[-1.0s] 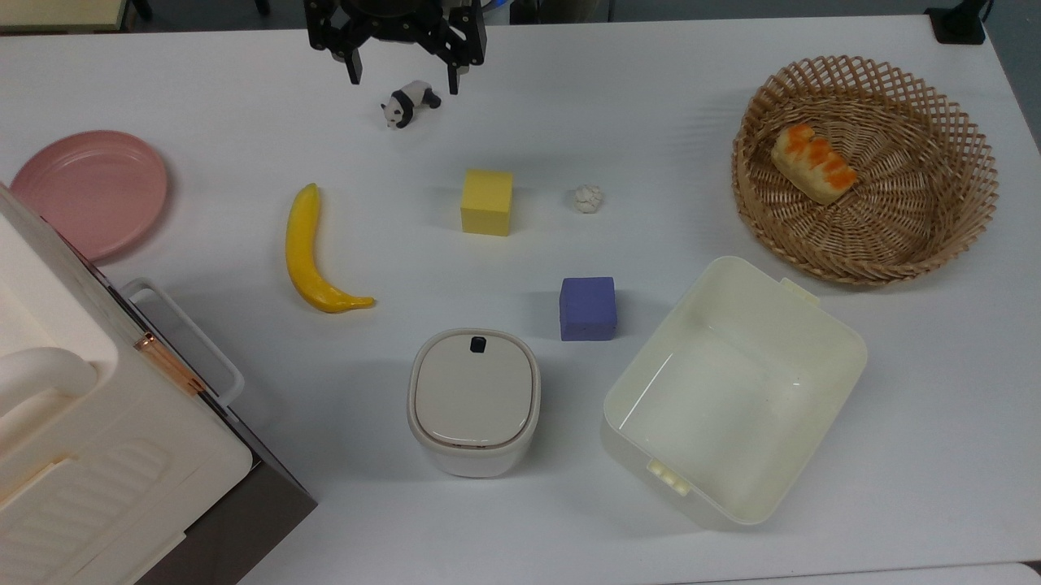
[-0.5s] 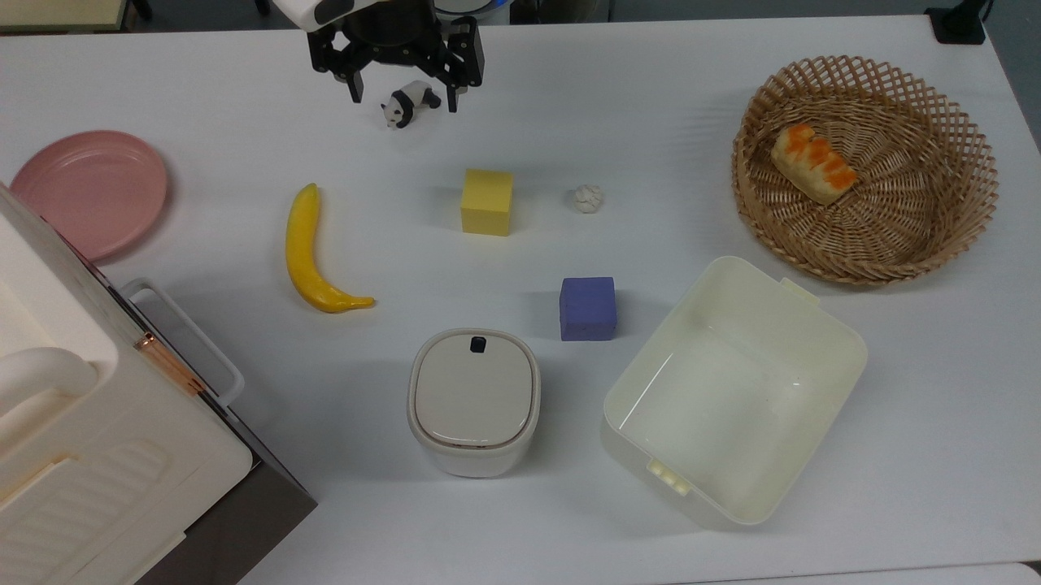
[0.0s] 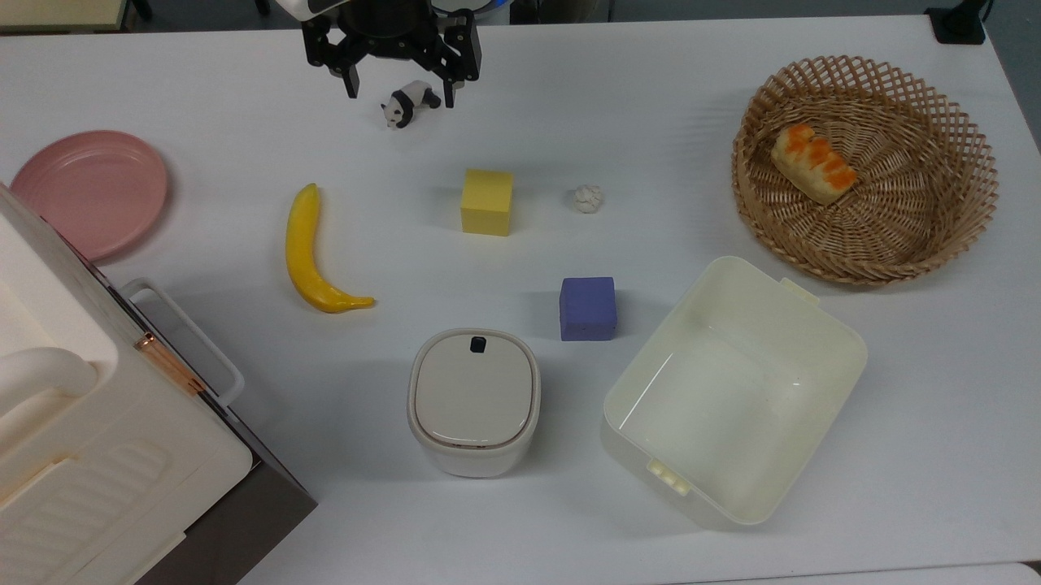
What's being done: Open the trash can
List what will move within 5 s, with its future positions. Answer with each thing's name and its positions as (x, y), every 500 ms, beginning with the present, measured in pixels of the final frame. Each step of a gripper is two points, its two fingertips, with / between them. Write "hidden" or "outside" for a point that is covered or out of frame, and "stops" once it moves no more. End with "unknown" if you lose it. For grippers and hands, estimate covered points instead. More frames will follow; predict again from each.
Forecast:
black two-finger gripper: (351, 96)/(449, 107) (354, 99)/(452, 109) (367, 118)/(449, 126) (393, 128)/(422, 130) (403, 145)/(424, 145) (426, 226)/(445, 226) (446, 320)/(466, 320) (461, 366)/(479, 366) (464, 379)/(481, 380) (464, 378)/(481, 380) (453, 333)/(479, 334)

